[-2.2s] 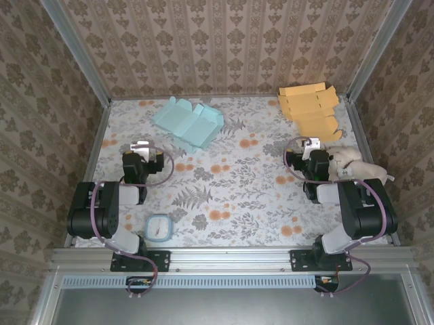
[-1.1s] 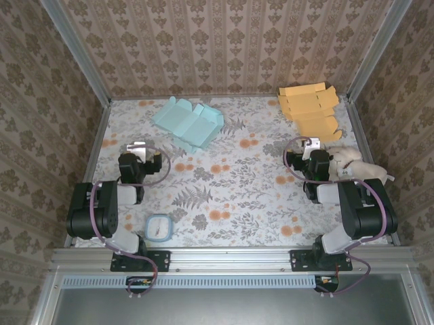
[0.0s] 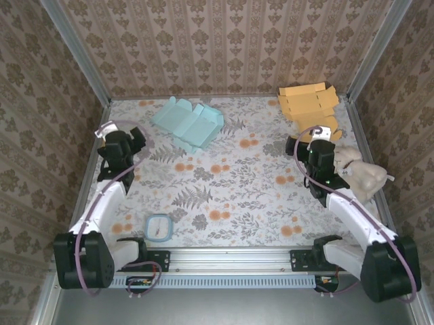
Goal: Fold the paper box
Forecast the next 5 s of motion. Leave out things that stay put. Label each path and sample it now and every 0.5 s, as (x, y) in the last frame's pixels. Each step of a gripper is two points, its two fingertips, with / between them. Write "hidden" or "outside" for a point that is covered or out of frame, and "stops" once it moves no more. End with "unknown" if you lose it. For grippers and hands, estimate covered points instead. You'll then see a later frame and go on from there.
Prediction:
robot's left gripper: (109, 144)/(132, 132) (148, 139)/(168, 128) (157, 139)/(169, 129) (168, 137)/(181, 129) (182, 149)/(196, 142) (180, 156)/(194, 149) (181, 153)/(195, 147) (181, 153)/(195, 146) (182, 152)/(196, 146) (183, 152)/(196, 146) (183, 147)/(198, 141)
robot's right gripper: (294, 138)/(319, 142) (270, 146)/(296, 148) (259, 154)/(285, 153) (250, 157)/(274, 155) (233, 147)/(252, 147) (220, 136)/(232, 138) (220, 145)/(227, 147) (215, 143)/(222, 145) (214, 143)/(219, 145) (215, 144)/(215, 144) (220, 141)/(220, 141)

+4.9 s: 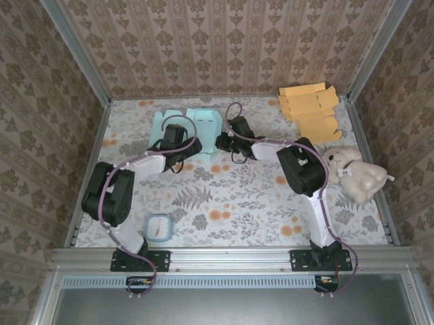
light blue paper box: (186, 132) (217, 115) (244, 127) (248, 149) (244, 160) (239, 166) (235, 172) (232, 180) (235, 181) (235, 186) (233, 186)
robot's left gripper: (183, 151)/(197, 145) (171, 130)/(190, 127) (189, 124)/(209, 136) (212, 124)/(227, 141) (220, 127)/(228, 137) (218, 139)/(220, 141) (201, 149)/(211, 154) (202, 162)/(210, 164) (203, 158)/(211, 158) (199, 155)/(206, 154) (215, 155)/(224, 156)
robot's right gripper: (217, 142)/(217, 143) (241, 118)/(241, 118) (271, 123)/(271, 123) (270, 141)/(270, 141) (267, 150)/(267, 150) (263, 147)/(263, 147) (250, 142)/(250, 141) (239, 148)/(239, 148) (245, 151)/(245, 151) (245, 155)/(245, 154) (245, 155)/(245, 155)

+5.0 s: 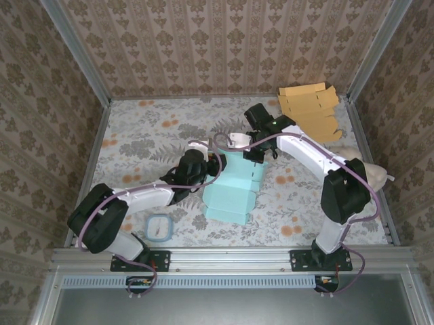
robot's left gripper: (215, 155)/(224, 156) (209, 165)/(217, 167) (185, 178)/(192, 178) (214, 172)/(221, 174) (212, 173)/(219, 175) (163, 172)/(174, 172) (180, 178)/(198, 184) (184, 165)/(205, 169) (166, 165)/(188, 166) (175, 168)/(194, 173) (183, 171)/(196, 175)

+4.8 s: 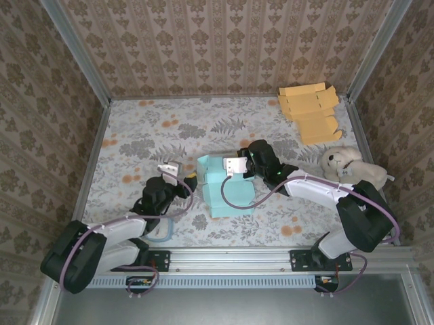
robot's left gripper: (180, 170)/(194, 174) (189, 170)/(201, 175) (199, 171)/(207, 175) (201, 173)/(208, 177) (204, 174)/(211, 179) (205, 174)/(214, 179) (208, 172)/(215, 176) (210, 168)/(218, 171) (212, 164)/(215, 164) (212, 163)/(214, 163) (202, 152)/(204, 153)
robot's right gripper: (237, 155)/(237, 155) (236, 156)/(236, 155) (237, 155)/(237, 155) (234, 159)/(234, 158) (232, 158)/(232, 158) (234, 160)/(234, 160) (235, 159)/(235, 159) (238, 159)/(238, 159) (240, 158)/(240, 158) (239, 163)/(240, 156) (253, 160)/(265, 149)

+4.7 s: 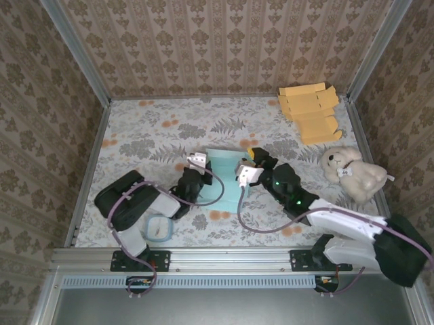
light blue paper box: (226, 180) (219, 182) (213, 184) (218, 185) (222, 185) (223, 182) (225, 183) (217, 172) stops
robot's left gripper: (206, 159)/(207, 159) (207, 144)/(208, 145) (216, 158)/(217, 159) (219, 173)/(219, 174) (220, 164)/(222, 170) (219, 158)/(222, 166) (222, 164)/(222, 165) (208, 142)/(209, 143) (199, 141)/(200, 142) (201, 140)/(202, 141) (203, 141)/(204, 142)
robot's right gripper: (243, 159)/(248, 150) (260, 159)/(275, 150) (275, 169)/(289, 167) (277, 177)/(289, 178) (275, 176)/(287, 178) (272, 180)/(284, 181) (271, 181)/(282, 182) (262, 174)/(274, 175) (253, 167)/(267, 166) (250, 161)/(265, 160) (251, 159)/(264, 159)

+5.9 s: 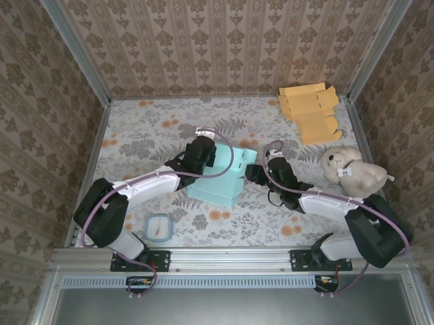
light blue paper box: (220, 173) (221, 172) (221, 176) (219, 175) (217, 177) (216, 178) (216, 178) (215, 177) (216, 177) (223, 178) (227, 178)
robot's left gripper: (204, 145)/(205, 145) (204, 145)/(205, 145) (206, 150)/(207, 151) (205, 152)/(206, 152) (202, 157)/(203, 157) (205, 159)/(206, 159) (205, 159)/(206, 159) (206, 158)/(207, 159) (207, 159)/(208, 160) (210, 159)/(211, 159) (210, 160)/(212, 160)
robot's right gripper: (248, 167)/(261, 168) (253, 170)/(265, 172) (242, 169)/(254, 170) (241, 172)/(252, 173) (254, 174)/(265, 175) (250, 181)/(257, 181) (240, 184)/(245, 184) (242, 182)/(248, 181) (243, 181)/(249, 180) (239, 177)/(245, 176) (243, 172)/(251, 171)

